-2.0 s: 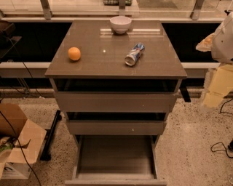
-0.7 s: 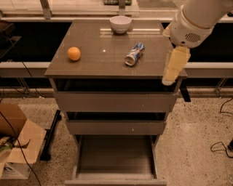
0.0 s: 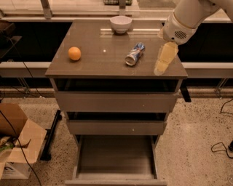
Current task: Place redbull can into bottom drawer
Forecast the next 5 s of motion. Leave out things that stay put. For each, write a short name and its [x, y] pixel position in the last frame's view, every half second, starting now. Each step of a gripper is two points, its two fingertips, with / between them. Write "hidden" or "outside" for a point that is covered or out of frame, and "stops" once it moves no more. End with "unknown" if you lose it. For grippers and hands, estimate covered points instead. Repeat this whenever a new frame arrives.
Red Bull can: [135, 54] [135, 54] [135, 54] [135, 54] [135, 54] [134, 54] [130, 54] stops
gripper with yellow fingers: [158, 73]/[157, 66] [156, 74]/[154, 66] [150, 73]/[149, 66] [144, 71]/[143, 63] [136, 68]/[136, 60] [128, 66]/[129, 58] [123, 66]/[125, 57] [121, 65]/[124, 56] [118, 64]/[122, 55] [116, 64]/[120, 54] [117, 61]/[120, 53]

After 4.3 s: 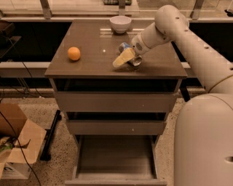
Red Bull can: [130, 54] [130, 55] [130, 55] [131, 56] [135, 56] [139, 67] [132, 98] [128, 120] [126, 127] [120, 136] [114, 146]
gripper with yellow fingers: [115, 65]/[120, 54] [117, 62]/[120, 54] [118, 59]/[120, 53] [120, 57]/[122, 52] [125, 58]/[126, 53] [126, 71]/[128, 62] [120, 100]/[121, 91] [118, 120]/[119, 112] [116, 126]/[117, 118] [111, 135]/[112, 128] [106, 145]/[108, 138]

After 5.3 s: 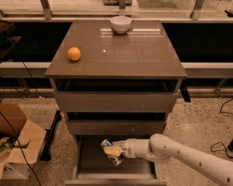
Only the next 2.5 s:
Red Bull can: [112, 152] [115, 159] [115, 161] [115, 161] [116, 161] [119, 164]
gripper with yellow fingers: [104, 150]/[106, 144] [108, 157]/[110, 151] [109, 159]/[110, 154] [109, 159]/[111, 154] [110, 158]/[112, 154] [113, 161]/[114, 157]

